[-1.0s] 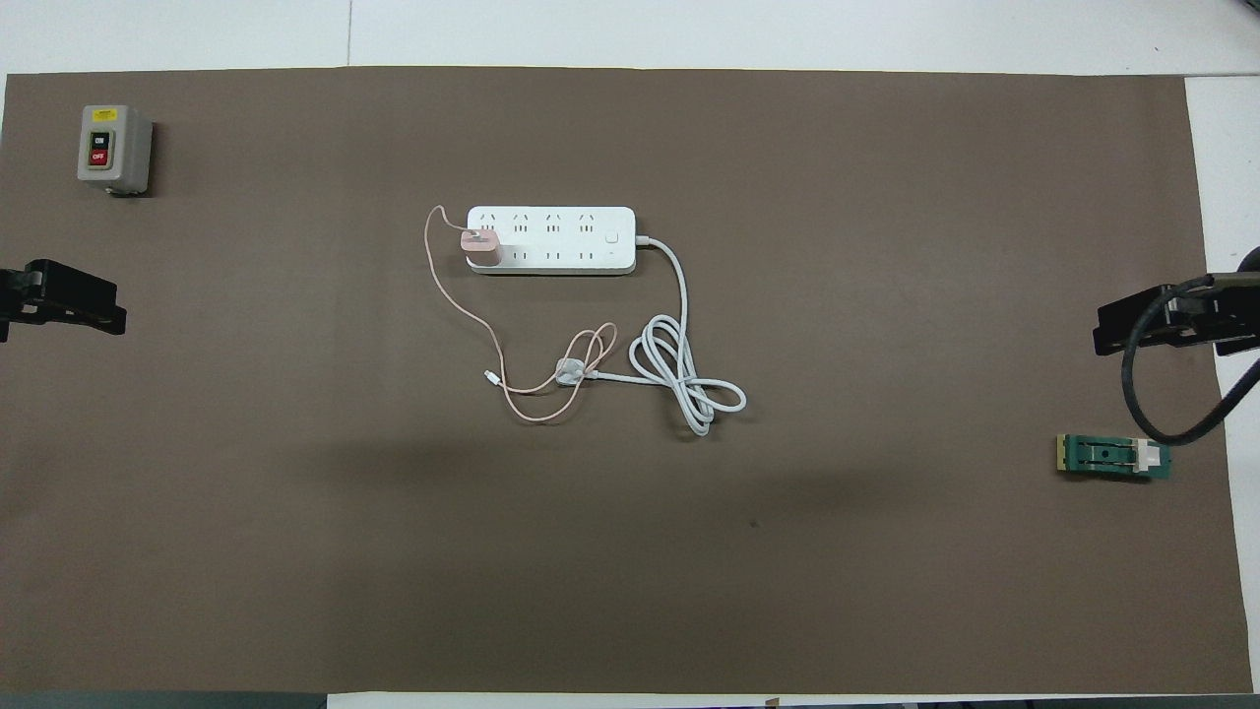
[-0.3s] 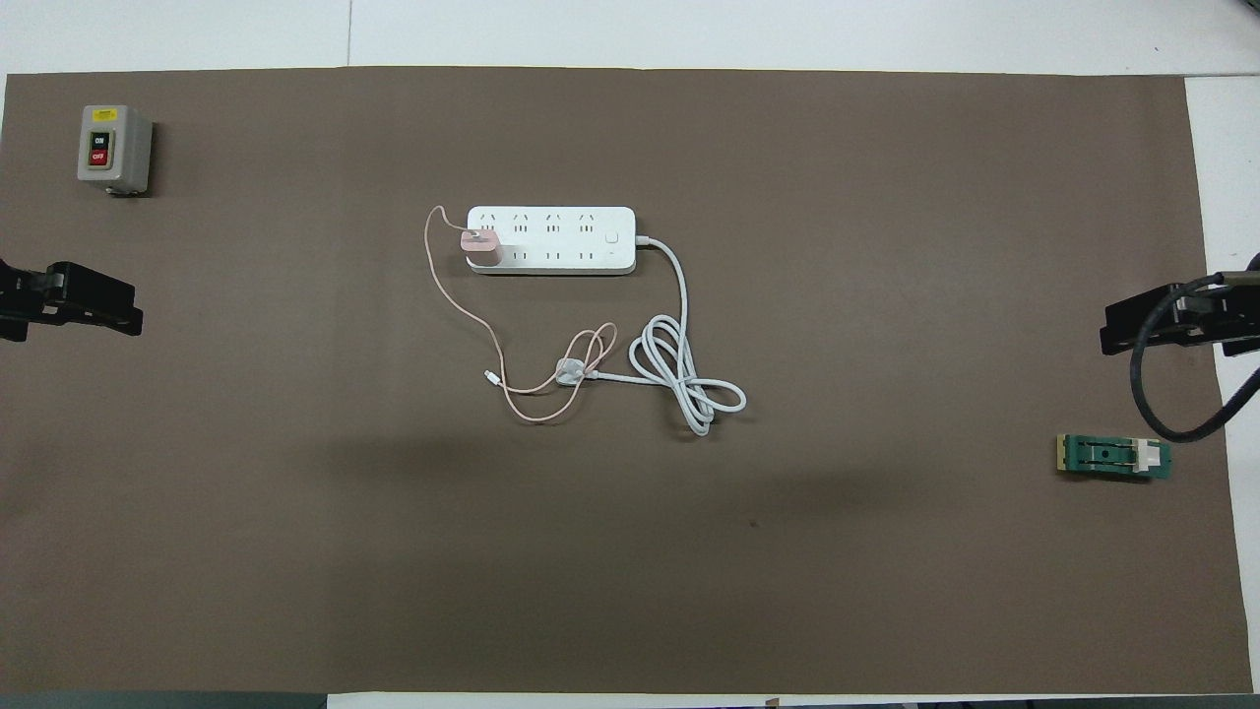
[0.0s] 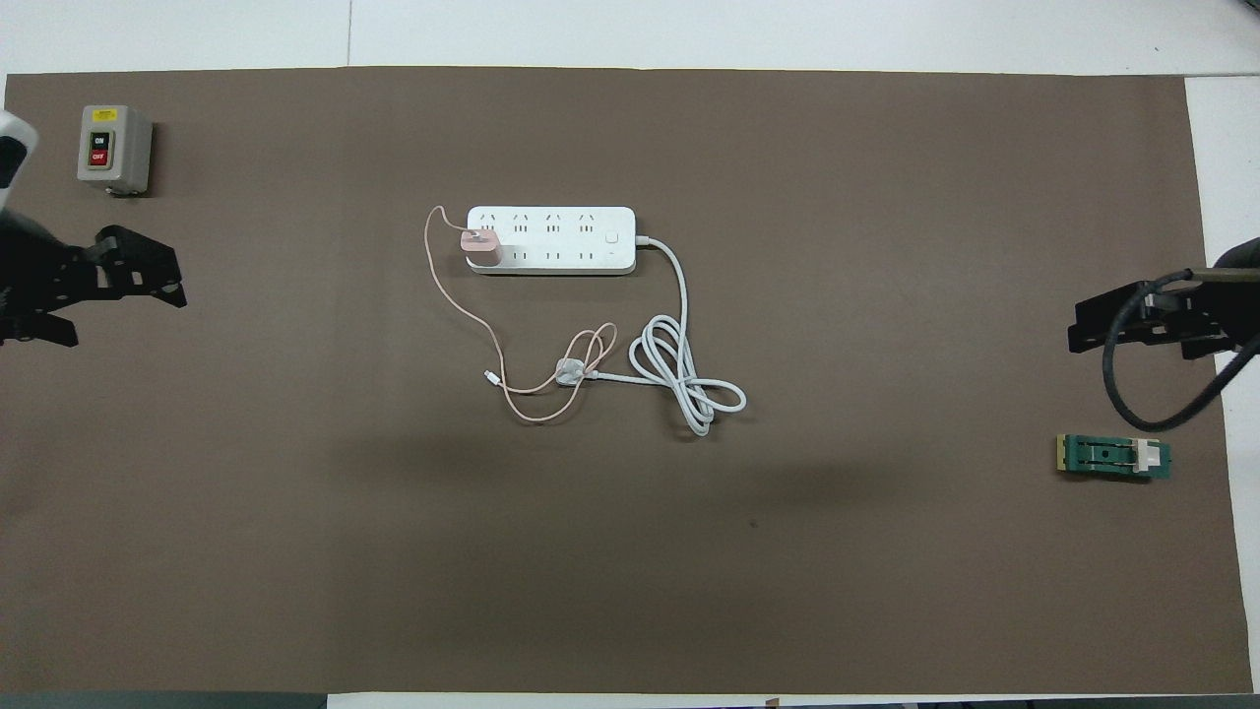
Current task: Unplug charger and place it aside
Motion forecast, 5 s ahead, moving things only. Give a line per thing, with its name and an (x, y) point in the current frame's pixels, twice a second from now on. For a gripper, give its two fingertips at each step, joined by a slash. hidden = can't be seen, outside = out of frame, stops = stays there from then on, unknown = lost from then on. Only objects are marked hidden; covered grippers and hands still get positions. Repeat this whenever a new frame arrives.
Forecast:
pink charger with cable: (480, 244) (480, 244) (480, 244) (480, 244) (480, 244) (480, 244) (477, 246) (310, 242) (145, 287) (148, 323) (155, 325)
robot's left gripper: (168, 297)/(65, 333) (338, 216)/(290, 287) (415, 165)/(401, 235) (462, 170)/(454, 239) (481, 204)/(469, 270) (472, 229)/(467, 257) (467, 232)/(462, 256) (310, 225)/(298, 250) (129, 270)/(109, 292) (144, 308)/(124, 329) (157, 275)/(93, 329)
robot's right gripper: (1190, 345)/(1082, 341) (962, 356)/(883, 310) (748, 343)/(706, 273) (658, 341)/(633, 272) (622, 316)/(609, 250) (615, 291)/(604, 228) (614, 280)/(605, 216) (612, 281)/(602, 217) (617, 276)/(605, 213) (622, 265)/(608, 199) (674, 244)/(656, 171)

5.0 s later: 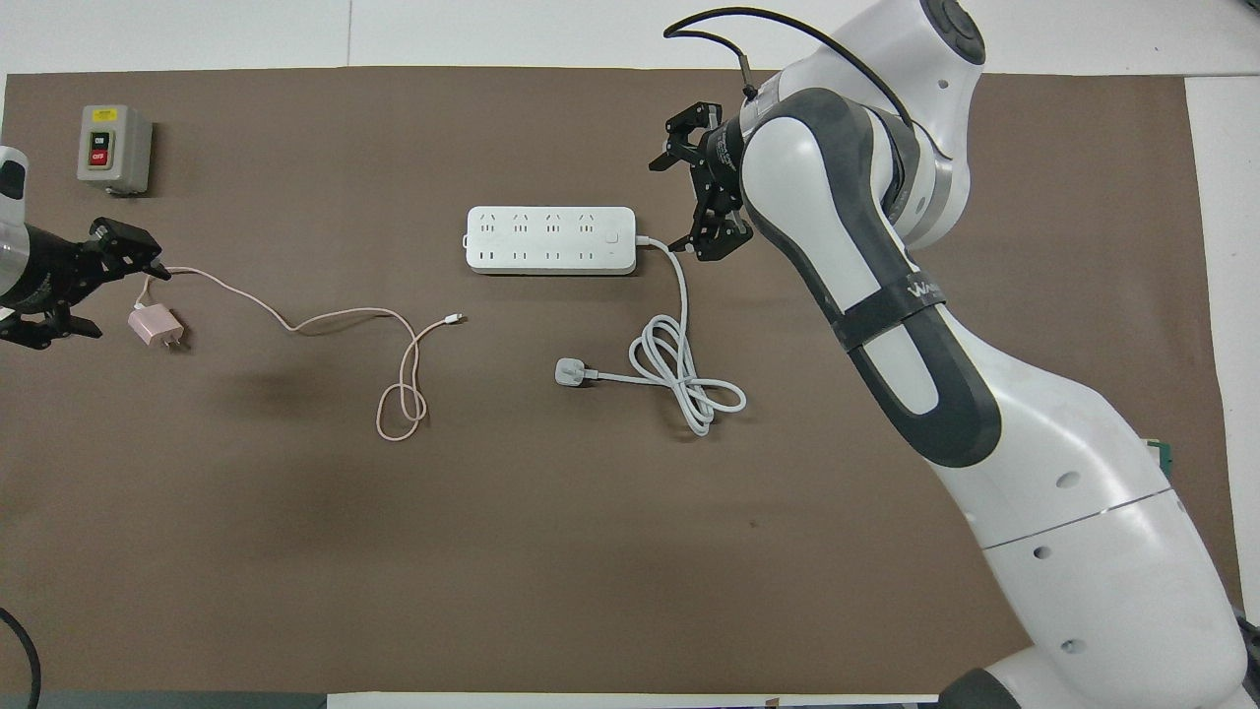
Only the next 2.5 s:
robot's left gripper: (156, 272)/(91, 325) (143, 260)/(55, 303) (109, 300)/outside (79, 330)/outside (65, 326)/outside (81, 322)/outside
robot's right gripper: (677, 245)/(659, 171) (804, 251)/(752, 181) (1020, 256)/(928, 227) (1200, 260)/(1093, 267) outside/(1159, 324) outside/(1172, 327)

